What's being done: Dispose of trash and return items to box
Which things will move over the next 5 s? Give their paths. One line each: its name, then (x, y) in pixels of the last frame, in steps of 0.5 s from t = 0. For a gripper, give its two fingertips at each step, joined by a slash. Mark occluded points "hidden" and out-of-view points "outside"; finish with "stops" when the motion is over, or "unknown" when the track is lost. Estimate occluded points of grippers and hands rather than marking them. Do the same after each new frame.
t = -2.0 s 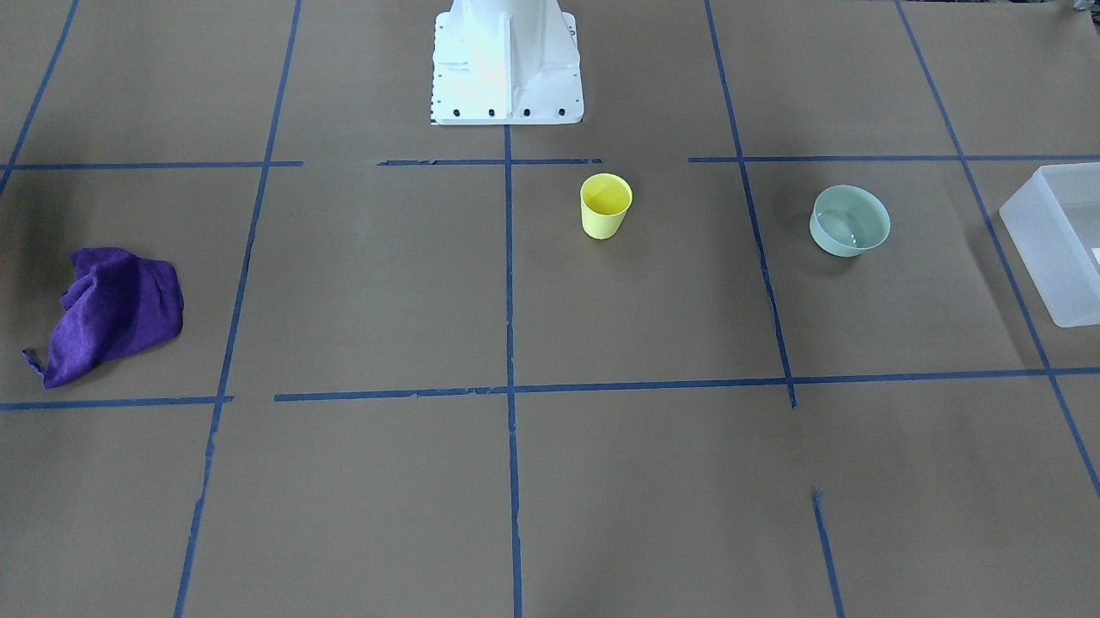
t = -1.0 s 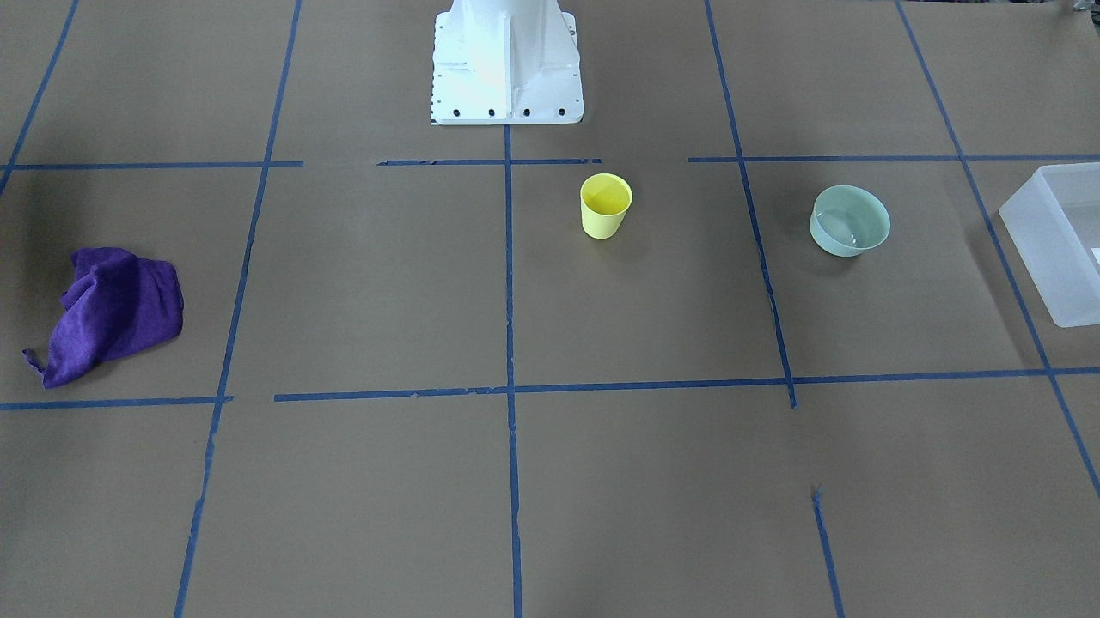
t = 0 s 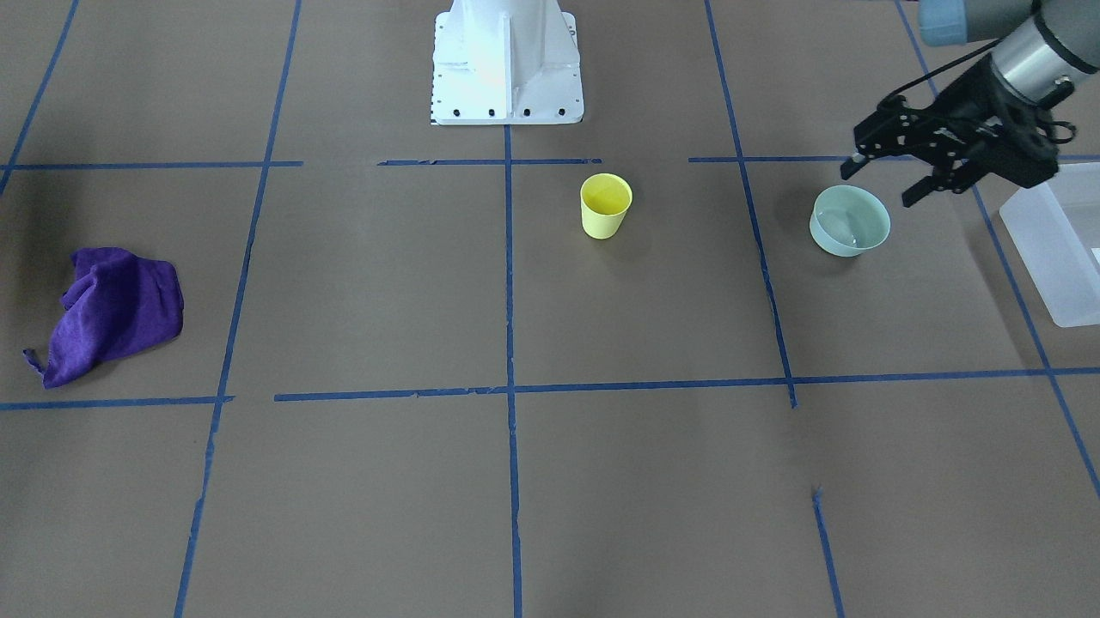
yellow cup: (605, 204) (605, 204) (605, 204) (605, 205) (605, 206) (605, 207) (639, 201) (692, 189) hidden hidden hidden
robot's left gripper: (900, 203)/(843, 177) (739, 184)/(688, 171) (663, 174)/(606, 176) (658, 180)/(601, 184) (660, 192)/(605, 197) (648, 210)/(611, 214) (626, 198)/(623, 198) (715, 194)/(713, 195) (906, 233)/(902, 233) outside outside

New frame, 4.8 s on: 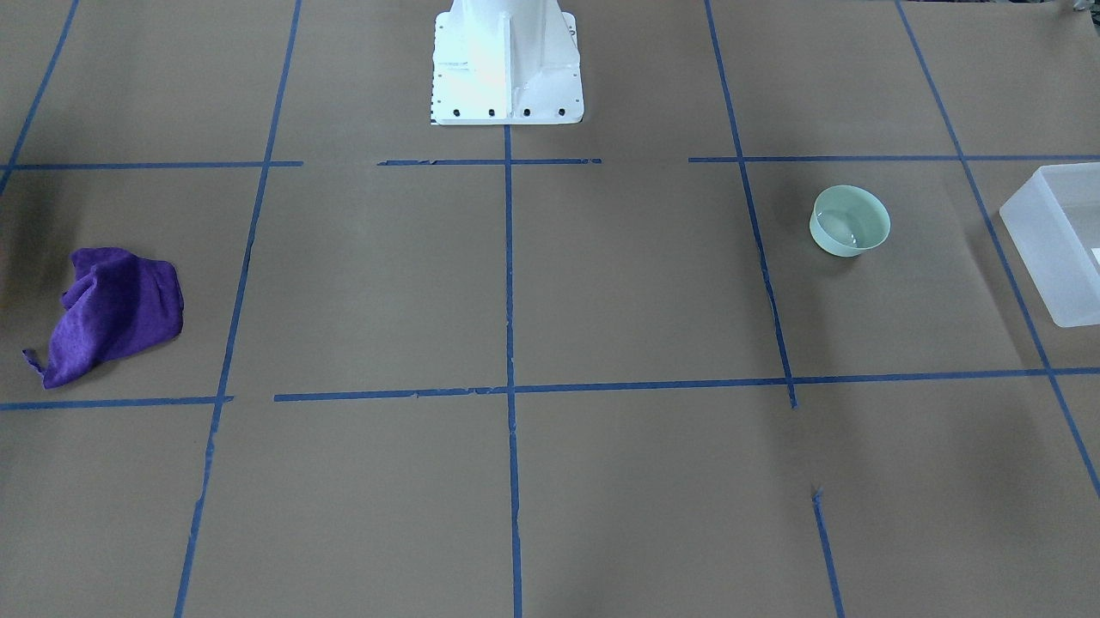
robot's left gripper: outside outside outside outside outside/(1094, 239) outside/(1089, 236) outside outside outside outside (1094, 254)/(1034, 238)
robot's right gripper: outside outside outside outside outside outside (83, 307)/(27, 316) (121, 296)/(72, 293) (116, 297)/(76, 289) (105, 291)/(102, 290) (12, 243)/(10, 243)

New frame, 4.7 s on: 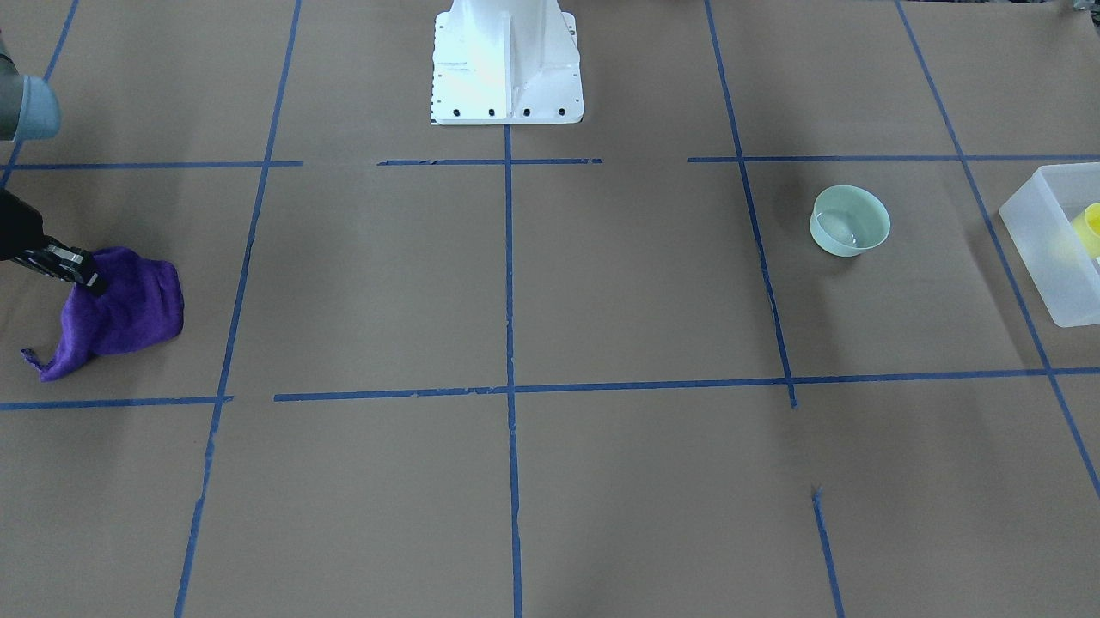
pale green bowl: (849, 220) (849, 220) (849, 220) (849, 220) (849, 220) (849, 220) (849, 220) (850, 220) (859, 219) (936, 216) (1014, 213)
robot's left gripper: outside (1058, 260)/(1000, 245) (989, 264)/(936, 251) (971, 262)/(919, 250) (942, 251)/(892, 243) (917, 237)/(867, 233) (912, 230)/(862, 227) (896, 229)/(862, 227) (874, 228)/(872, 228) (898, 216)/(896, 215) (1040, 214)/(1037, 214)
robot's right gripper: (93, 281)/(91, 281) outside outside outside outside outside outside outside outside outside outside

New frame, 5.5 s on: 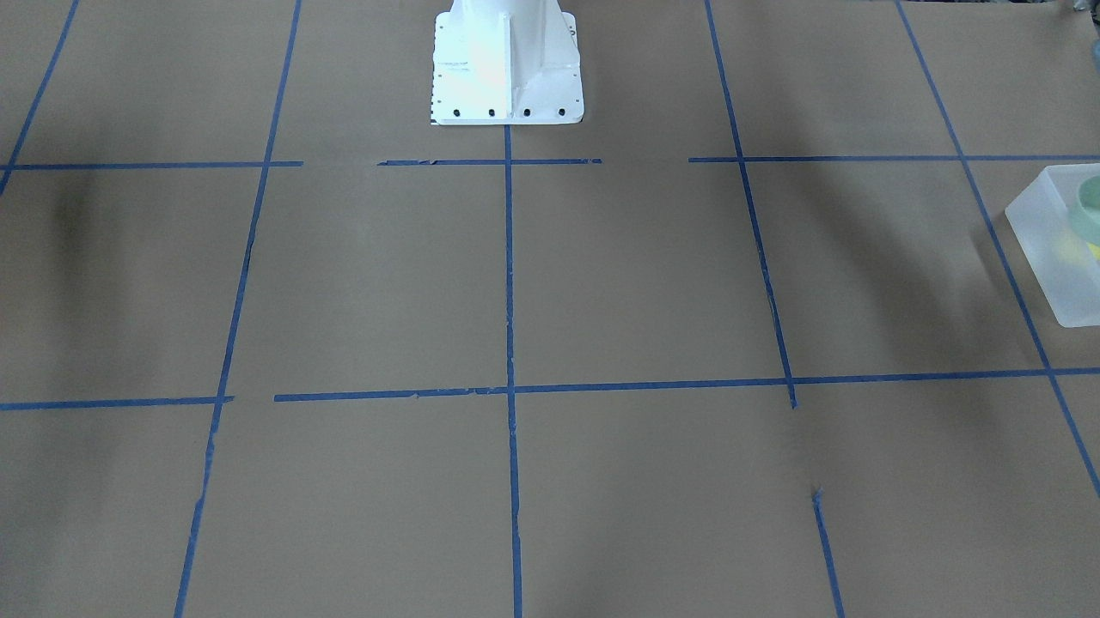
robot's left gripper: outside outside outside outside outside outside/(1091, 223) outside/(1059, 211) outside/(1058, 209) outside/(1098, 198) outside outside

